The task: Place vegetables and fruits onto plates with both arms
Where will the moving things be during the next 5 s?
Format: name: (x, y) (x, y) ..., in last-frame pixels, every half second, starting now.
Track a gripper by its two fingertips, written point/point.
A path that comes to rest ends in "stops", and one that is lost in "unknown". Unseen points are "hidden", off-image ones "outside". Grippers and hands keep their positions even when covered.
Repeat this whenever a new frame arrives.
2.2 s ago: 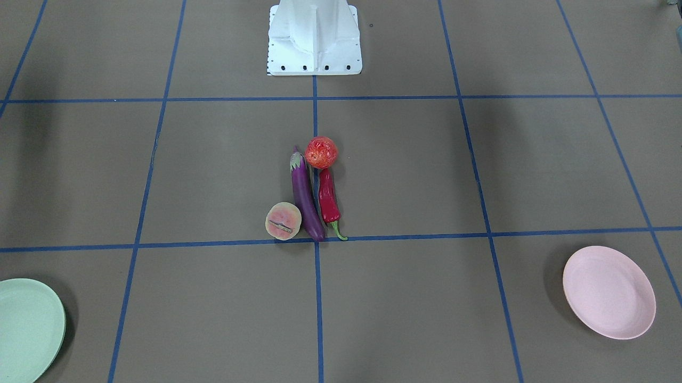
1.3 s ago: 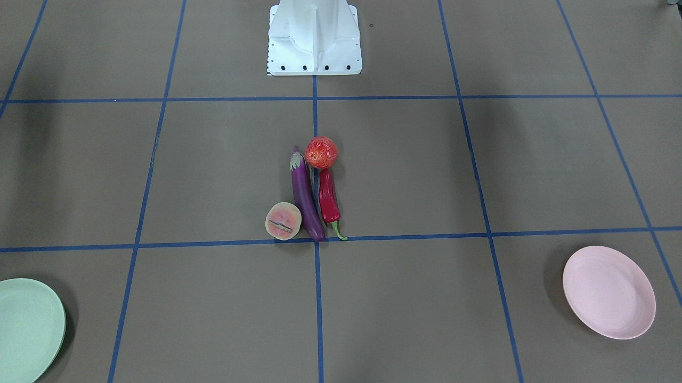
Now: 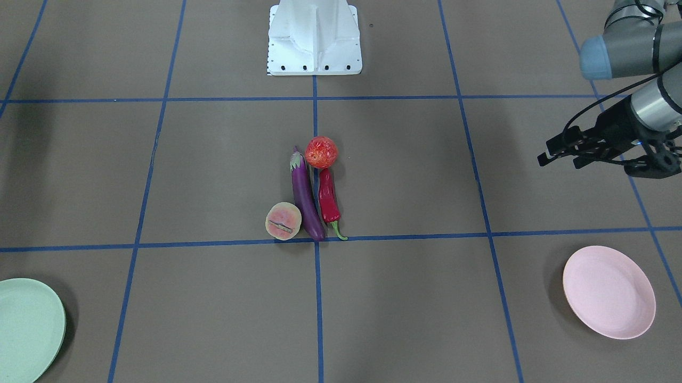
red chili pepper: (329, 201) (329, 201) (329, 201) (330, 201) (331, 202) (332, 203) (349, 214) (403, 252) (524, 280) (577, 292) (612, 300)
robot's left gripper: (574, 166)/(541, 163) (493, 175)/(457, 174) (402, 184)/(365, 183) (359, 191)/(323, 189) (352, 191)/(318, 189) (342, 194)/(313, 192) (335, 199)/(323, 199) (397, 237)/(386, 237) (516, 264)/(504, 264) (617, 275)/(604, 276) (638, 272)/(617, 273)
robot's right gripper: outside outside outside outside outside outside outside (9, 179)/outside (99, 195)/(58, 204) (201, 189)/(161, 193) (258, 188)/(220, 187)

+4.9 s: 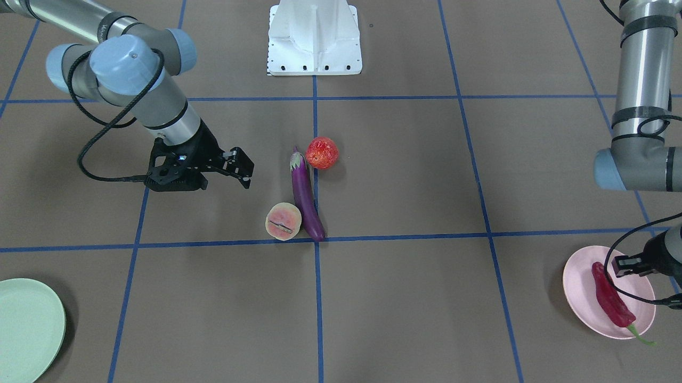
pale pink peach: (283, 221) (283, 221) (283, 221) (283, 221) (283, 221) (253, 238) (206, 265) (173, 284) hidden hidden hidden
robot's left gripper: (637, 273)/(617, 274) (648, 271)/(609, 272) (650, 270)/(607, 272) (650, 270)/(606, 272) (650, 270)/(606, 272) (650, 270)/(606, 273) (621, 271)/(579, 276) (540, 263)/(502, 269) (453, 249)/(416, 257) (402, 235)/(365, 242) (378, 224)/(341, 232)
robot's right gripper: (247, 186)/(208, 187) (281, 199)/(244, 194) (297, 210)/(264, 201) (300, 218)/(267, 209) (302, 225)/(269, 215) (299, 228)/(269, 219) (267, 254)/(238, 244) (158, 301)/(124, 288) (39, 328)/(3, 312) outside outside

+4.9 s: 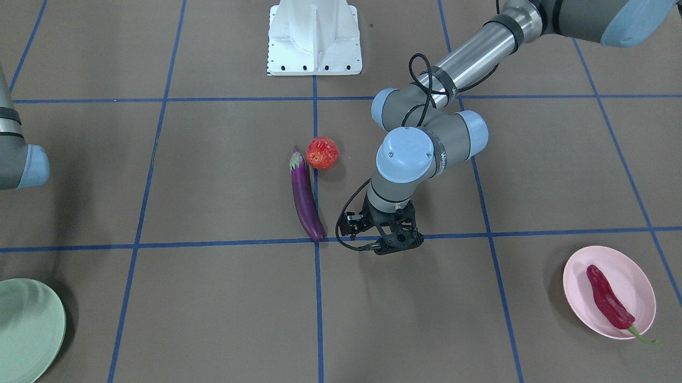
red chili pepper: (611, 301) (611, 301) (611, 301) (611, 301) (611, 301) (611, 301) (612, 301) (614, 301) (617, 300) (624, 296) (626, 295)
purple eggplant: (306, 197) (306, 197) (306, 197) (306, 197) (305, 208) (304, 220) (407, 244) (514, 268) (591, 284) (591, 278) (599, 281)
pale pink peach: hidden hidden hidden (11, 323) (5, 315) stops
robot's left gripper: (388, 230)/(351, 237) (344, 205)/(307, 212) (320, 189)/(283, 194) (317, 191)/(286, 195) (309, 195)/(291, 197) (305, 214)/(288, 217) (388, 263)/(371, 268) (538, 290)/(522, 295) (590, 273)/(575, 275) (591, 269)/(575, 271) (595, 273)/(579, 276)
robot's right gripper: outside outside outside (8, 288)/outside (17, 275)/outside (20, 273)/outside (44, 261)/(10, 246) (76, 245)/(42, 232) (89, 239)/(55, 227) stops

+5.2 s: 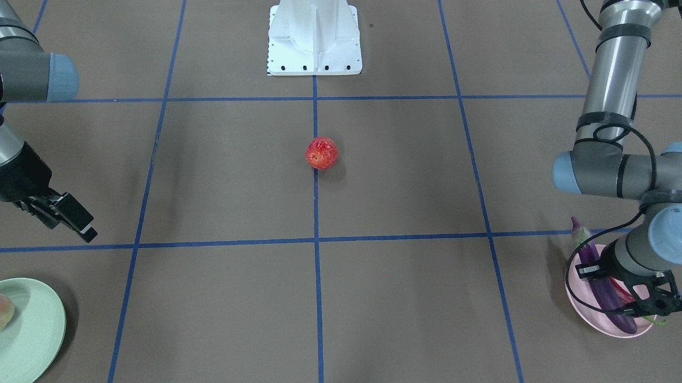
red pomegranate: (322, 153) (322, 153) (322, 153) (322, 153) (322, 153) (322, 153) (322, 153) (322, 153) (322, 153) (305, 174) (251, 212)
robot's left gripper: (601, 274)/(585, 277) (611, 277)/(584, 281) (631, 282)/(587, 289) (626, 285)/(582, 291) (623, 283)/(579, 289) (622, 283)/(579, 289) (622, 283)/(578, 288) (622, 283)/(578, 289) (621, 283)/(577, 288) (620, 283)/(576, 289) (612, 283)/(569, 290)
robot's right gripper: (92, 238)/(58, 226) (97, 237)/(63, 225) (145, 214)/(115, 202) (239, 164)/(211, 153) (302, 130)/(271, 126) (326, 123)/(295, 122) (331, 137)/(300, 135) (339, 150)/(308, 148) (338, 155)/(308, 152) (332, 164)/(307, 160) (279, 212)/(254, 204)

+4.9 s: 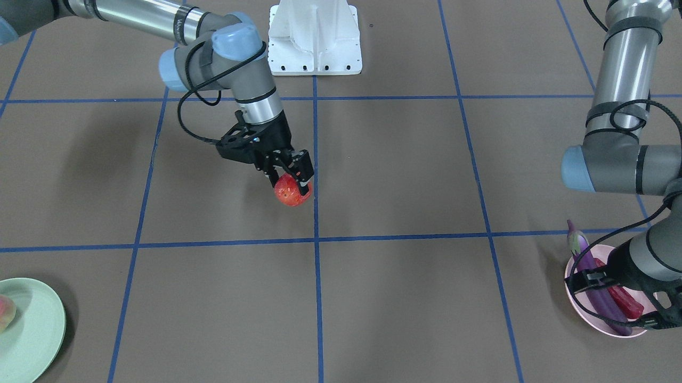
red pomegranate: (292, 189) (142, 271) (37, 331) (26, 344) (16, 357) (11, 362) (17, 349) (24, 336) (29, 327) stops
robot's left gripper: (615, 283)/(572, 290) (597, 279)/(555, 288) (578, 273)/(538, 283) (575, 272)/(535, 282) (575, 271)/(534, 280) (590, 257)/(548, 264) (642, 232)/(598, 231) (680, 199)/(635, 194) outside/(668, 180) outside outside
robot's right gripper: (303, 194)/(278, 187) (176, 279)/(149, 264) (31, 345)/(3, 320) (10, 350)/outside (17, 351)/outside outside outside outside outside outside outside

